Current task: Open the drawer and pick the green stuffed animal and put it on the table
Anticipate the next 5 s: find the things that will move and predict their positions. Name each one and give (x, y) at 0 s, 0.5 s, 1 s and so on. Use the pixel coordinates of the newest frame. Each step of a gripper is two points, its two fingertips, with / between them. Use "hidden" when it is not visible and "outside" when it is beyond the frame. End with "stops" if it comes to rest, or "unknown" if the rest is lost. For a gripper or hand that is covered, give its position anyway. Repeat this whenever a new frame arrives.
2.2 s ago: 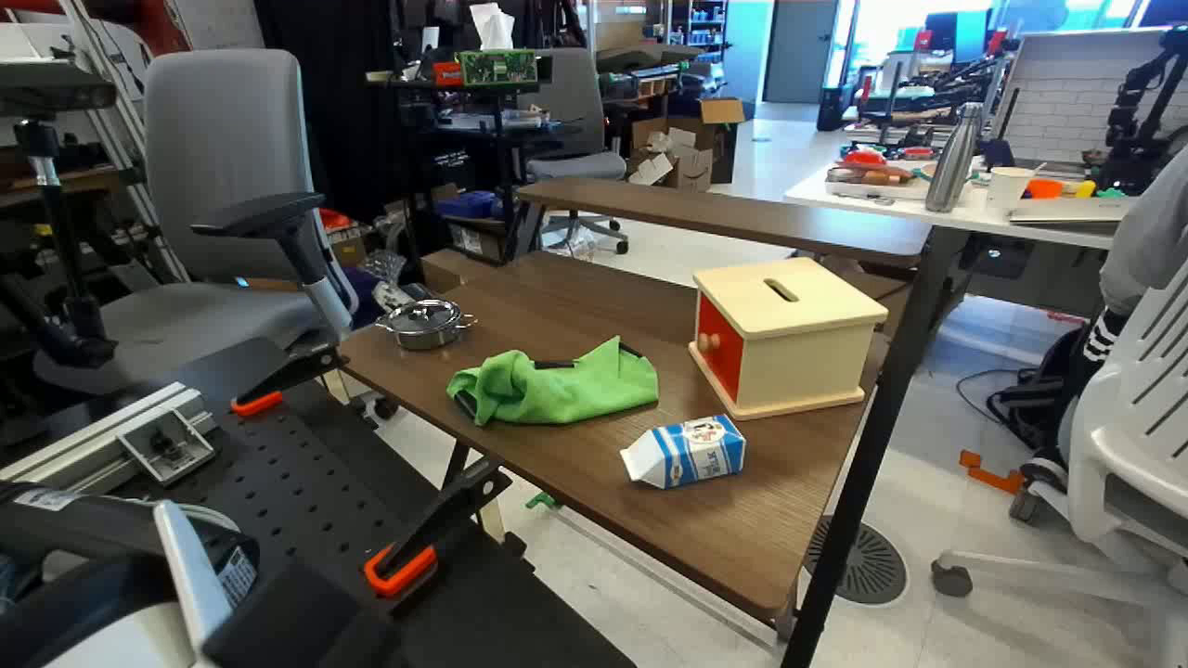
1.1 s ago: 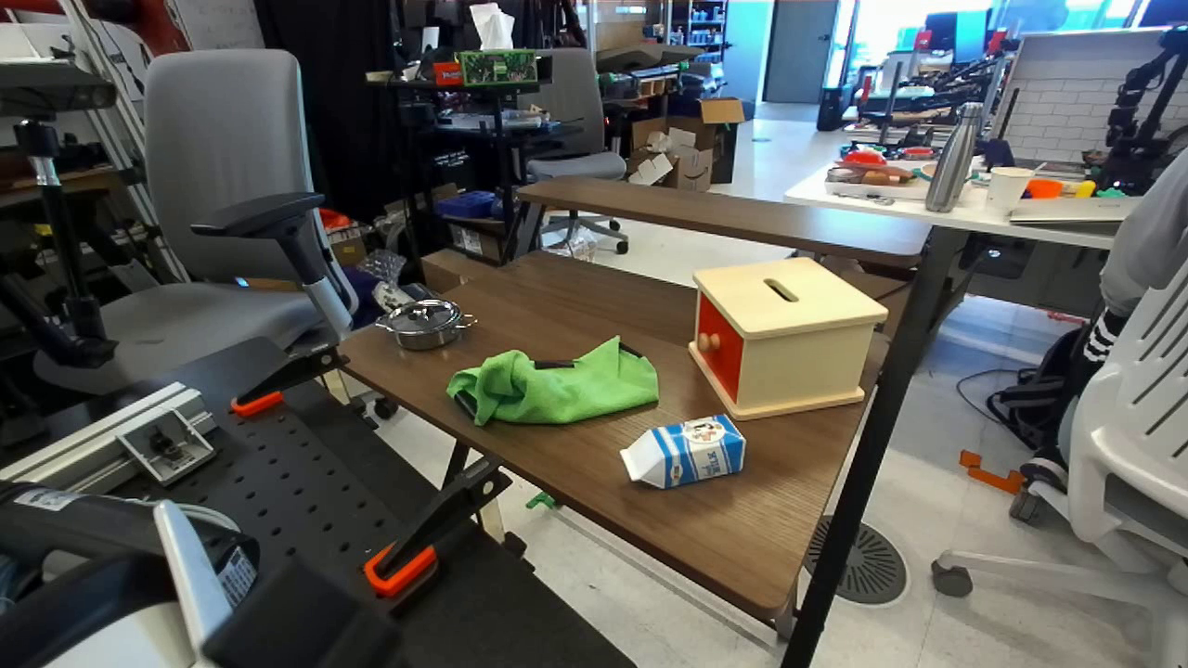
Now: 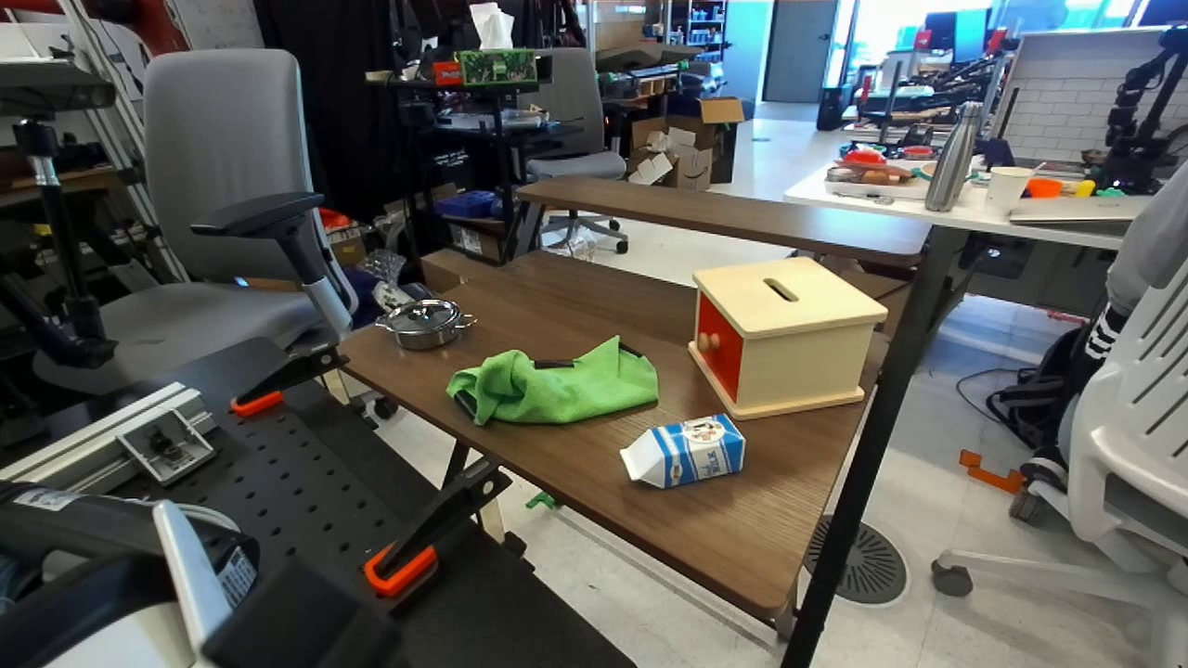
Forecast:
gripper: (460, 15)/(440, 34) (549, 118)/(530, 119) (596, 189)/(586, 179) (627, 251)/(613, 230) (645, 315)/(627, 284) (686, 346)/(662, 312) (704, 363)/(679, 330) (712, 364)/(694, 336) (706, 352)/(700, 342) stops

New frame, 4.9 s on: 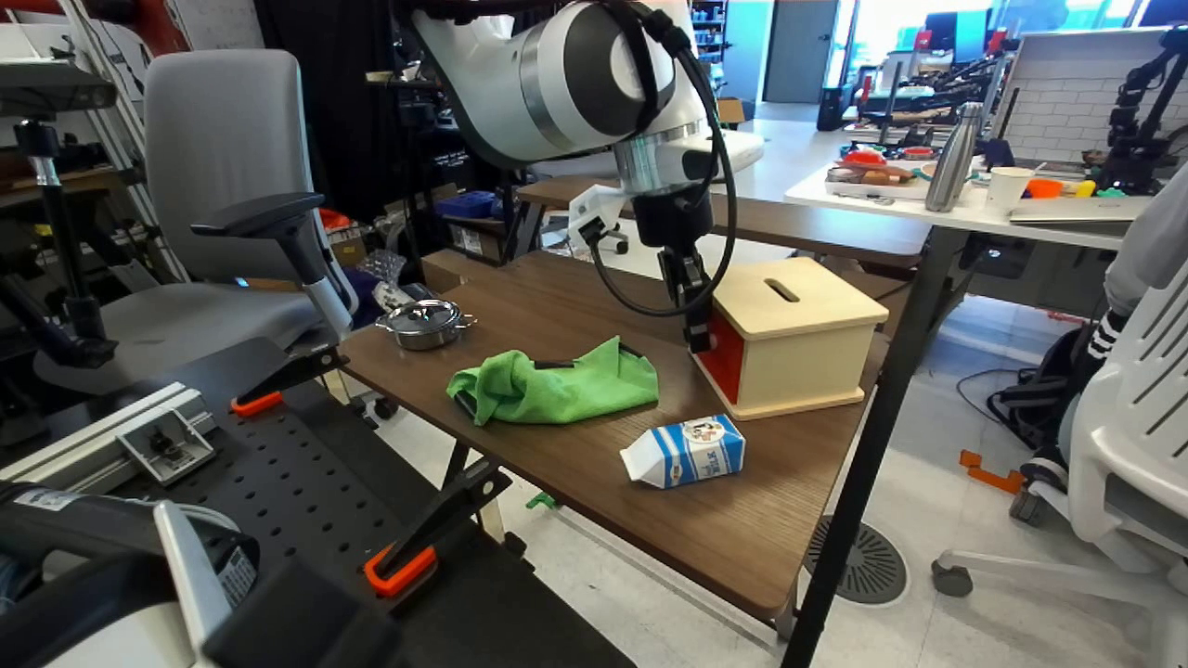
wooden drawer with red front: (769, 340) (751, 343) (720, 347) (695, 351) stops
green stuffed animal: hidden hidden (701, 321) (675, 323) (672, 325) (670, 327) (670, 327) (671, 328) (675, 329) (679, 330) (683, 317)
gripper: (701, 351)/(696, 342) (681, 351)/(676, 342) (645, 359)/(641, 350) (612, 363)/(605, 347) (604, 350)/(588, 320) (652, 308)/(632, 278) (654, 321)/(635, 290) (668, 347)/(652, 316) (676, 337)/(669, 324) (674, 332)/(674, 332) (676, 319)/(676, 319)

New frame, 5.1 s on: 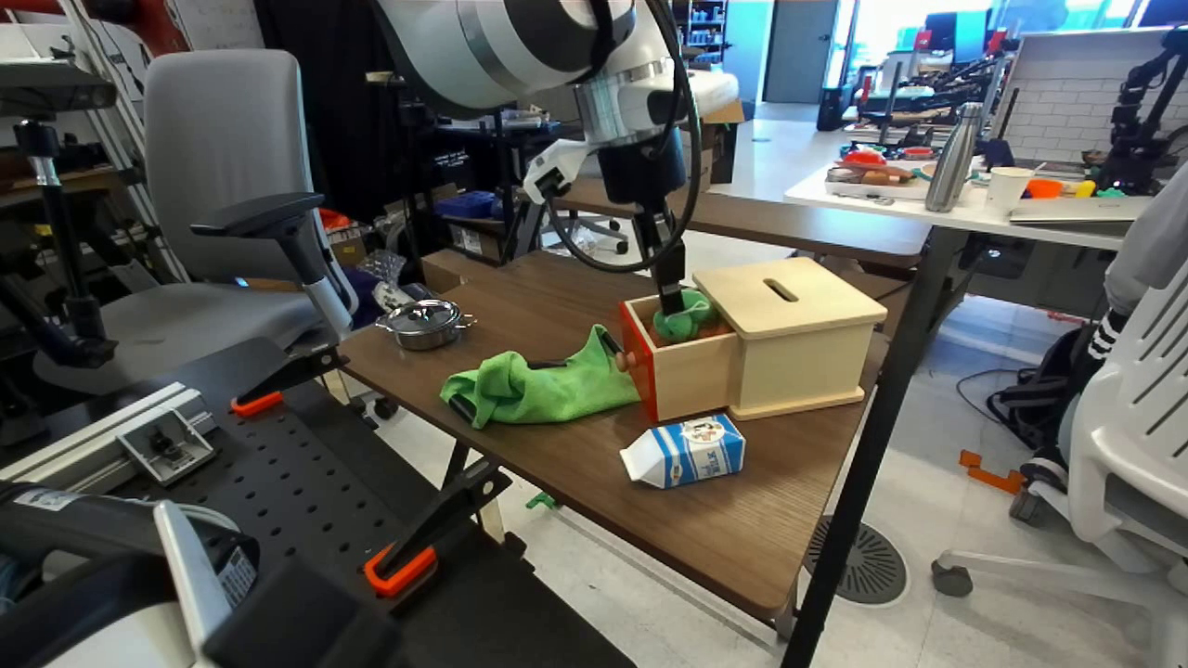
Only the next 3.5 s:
green stuffed animal: (683, 315) (649, 253) (588, 214) (527, 236) (524, 273) (525, 299) stops
gripper: (675, 313)/(675, 313) (644, 247)/(644, 247) (575, 202)/(575, 201) (520, 231)/(520, 231) (521, 278)/(521, 278) (524, 297)/(522, 296) (547, 286)/(527, 276) (551, 255)/(519, 240)

